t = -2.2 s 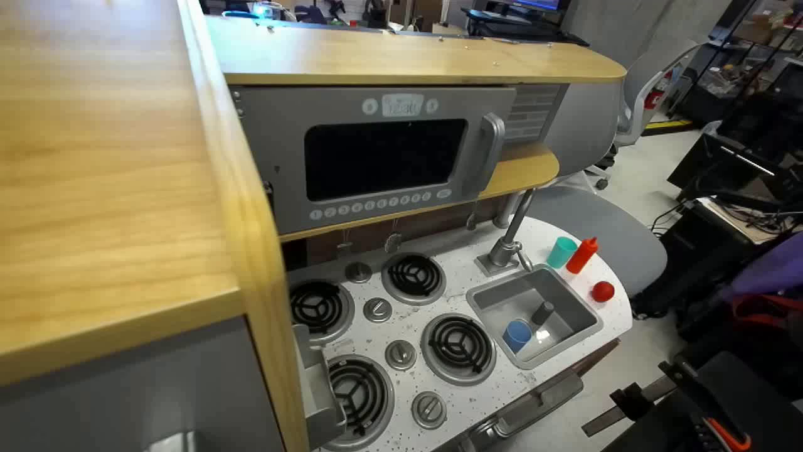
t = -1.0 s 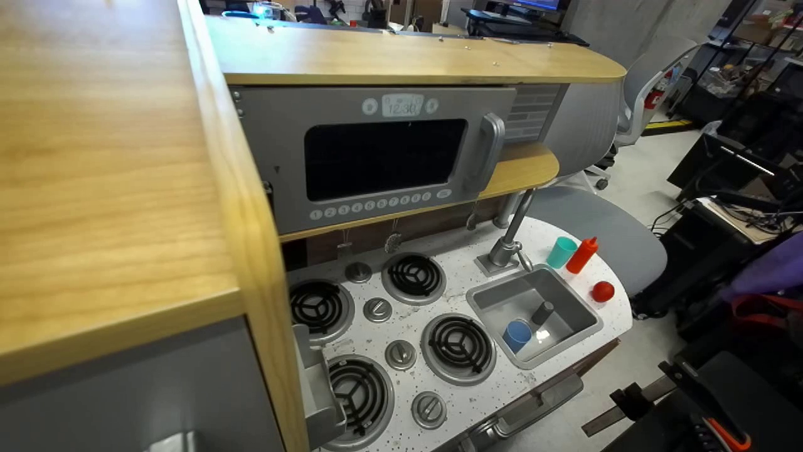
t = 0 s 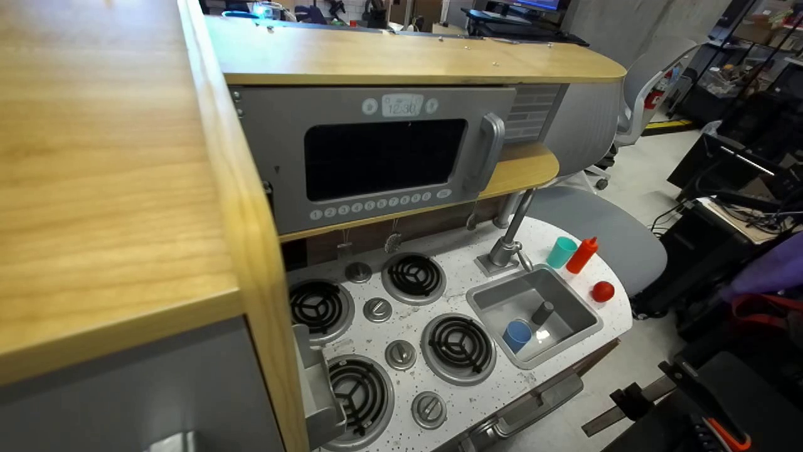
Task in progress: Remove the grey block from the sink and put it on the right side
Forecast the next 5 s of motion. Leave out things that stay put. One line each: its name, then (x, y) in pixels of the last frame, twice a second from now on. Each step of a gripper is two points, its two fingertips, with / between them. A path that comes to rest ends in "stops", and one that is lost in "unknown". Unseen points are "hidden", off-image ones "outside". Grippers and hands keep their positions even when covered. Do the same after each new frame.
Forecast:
gripper: outside outside (686, 221)/(639, 232) (637, 231)/(594, 240) (614, 246)/(575, 254) (588, 267)/(553, 276) (575, 278)/(541, 287) (569, 290)/(536, 299) (561, 297)/(530, 307) (552, 305)/(523, 316) (547, 302)/(534, 307)

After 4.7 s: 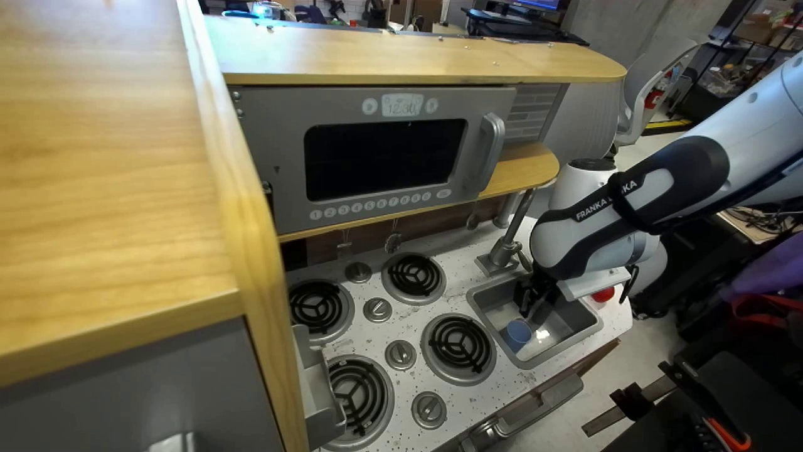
grey block: (540, 313) (543, 310) (533, 296) (549, 296) (597, 301) (646, 301) (658, 303) (632, 302) (619, 303) (621, 307) (622, 311)
gripper: (549, 305)/(525, 314) (548, 302)/(539, 305) (543, 292)/(533, 295) (543, 288)/(531, 289) (606, 293)/(593, 292) (663, 289)/(649, 287) (672, 299)/(657, 296) (639, 294)/(625, 291) (622, 300)/(609, 298) (628, 305)/(615, 302) (637, 296)/(600, 291)

